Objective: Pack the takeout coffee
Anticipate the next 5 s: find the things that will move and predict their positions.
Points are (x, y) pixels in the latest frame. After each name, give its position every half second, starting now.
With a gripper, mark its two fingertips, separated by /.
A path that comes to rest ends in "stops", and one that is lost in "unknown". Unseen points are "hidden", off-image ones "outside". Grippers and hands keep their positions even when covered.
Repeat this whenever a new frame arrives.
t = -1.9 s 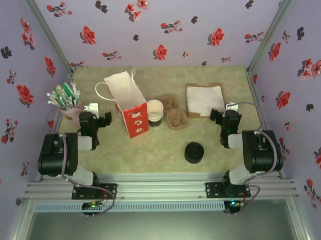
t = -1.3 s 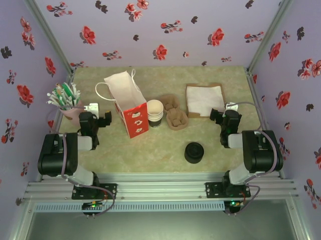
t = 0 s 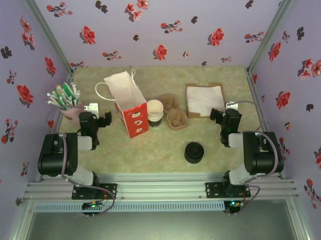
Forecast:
robot's left gripper: (88, 112)/(105, 110) (85, 113)/(102, 110) (72, 101)/(91, 95) (86, 115)/(98, 108) (102, 128)/(112, 120) (109, 128)/(118, 121) (106, 130)/(117, 125) (119, 141)/(127, 138) (134, 134)/(142, 132) (128, 130)/(136, 127) (124, 131)/(138, 126)
robot's right gripper: (216, 110)/(233, 113) (219, 106)/(237, 109) (227, 100)/(246, 107) (220, 112)/(237, 120) (201, 113)/(211, 118) (171, 113)/(178, 114) (167, 101)/(173, 102) (160, 103)/(165, 103) (161, 105)/(166, 105) (161, 106)/(165, 106) (161, 107)/(163, 107)

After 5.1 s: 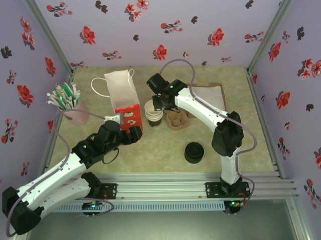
black paper coffee cup: (153, 109) (153, 109) (153, 107) (153, 103) (159, 105) (169, 124) (171, 133) (169, 138) (168, 143) stops
robot's left gripper: (125, 131)/(138, 127) (125, 132)/(139, 127) (125, 132)/(139, 128) (122, 130)/(138, 125) (117, 123)/(131, 120) (123, 128)/(136, 126) (139, 137)/(153, 138) (145, 137)/(160, 138) (145, 136)/(160, 137) (145, 134)/(160, 136) (148, 131)/(163, 135)
robot's right gripper: (161, 107)/(162, 106) (162, 106)/(162, 106) (160, 104)/(161, 104) (162, 100)/(162, 100) (170, 99)/(170, 99) (180, 121)/(181, 121) (182, 134)/(182, 134) (177, 138)/(178, 138) (175, 139)/(178, 139) (176, 138)/(184, 137) (187, 137)/(206, 136)

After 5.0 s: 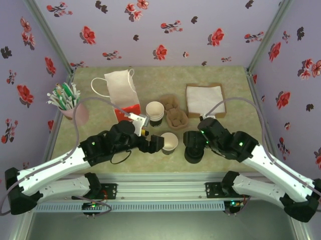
black plastic lid: (194, 151) (194, 151) (194, 151) (194, 151) (194, 151) (194, 150) (194, 150) (194, 148) (195, 144) (188, 142) (179, 140)
robot's left gripper: (147, 131)/(163, 135) (152, 134)/(168, 139) (151, 136)/(167, 142) (150, 137)/(166, 143) (149, 137)/(165, 143) (149, 137)/(165, 143) (149, 137)/(165, 143) (148, 137)/(164, 143) (145, 134)/(161, 140) (138, 134)/(152, 141) (133, 141)/(148, 146)
robot's right gripper: (187, 137)/(206, 136) (194, 142)/(213, 143) (188, 147)/(205, 146) (187, 150)/(203, 148) (187, 150)/(203, 150) (188, 151)/(203, 150) (189, 151)/(202, 150) (189, 151)/(203, 150) (191, 145)/(204, 145) (184, 139)/(197, 139) (171, 137)/(184, 135)

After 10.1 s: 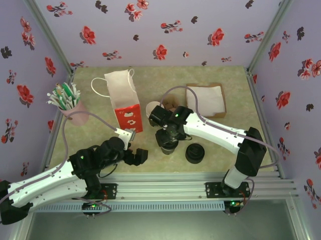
robot's left gripper: (130, 143)/(146, 148) (130, 143)/(146, 148) (132, 144)/(145, 148) (134, 146)/(145, 149) (134, 146)/(145, 149) (134, 146)/(145, 149) (133, 145)/(146, 148) (140, 141)/(148, 143) (156, 139)/(156, 139) stops
robot's right gripper: (162, 143)/(175, 138) (162, 143)/(175, 138) (161, 143)/(173, 139) (161, 143)/(174, 139) (161, 144)/(174, 139) (161, 144)/(173, 139) (159, 144)/(175, 139) (165, 138)/(179, 134) (180, 140)/(181, 140) (176, 140)/(176, 140) (174, 140)/(175, 140)

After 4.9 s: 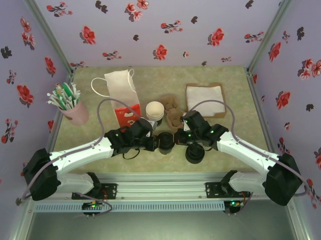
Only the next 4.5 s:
robot's left gripper: (156, 140)/(157, 140) (157, 141)/(158, 141) (154, 142)/(157, 142) (157, 134)/(160, 134) (162, 126)/(166, 127) (159, 128)/(164, 129) (157, 129)/(161, 130) (155, 132)/(159, 132) (154, 133)/(156, 133) (154, 132)/(155, 132)
robot's right gripper: (174, 140)/(175, 140) (174, 139)/(175, 139) (177, 139)/(178, 139) (179, 146)/(181, 146) (175, 149)/(177, 149) (176, 145)/(178, 145) (176, 139)/(177, 139) (173, 135)/(175, 135) (179, 133)/(180, 133) (176, 136)/(176, 136)

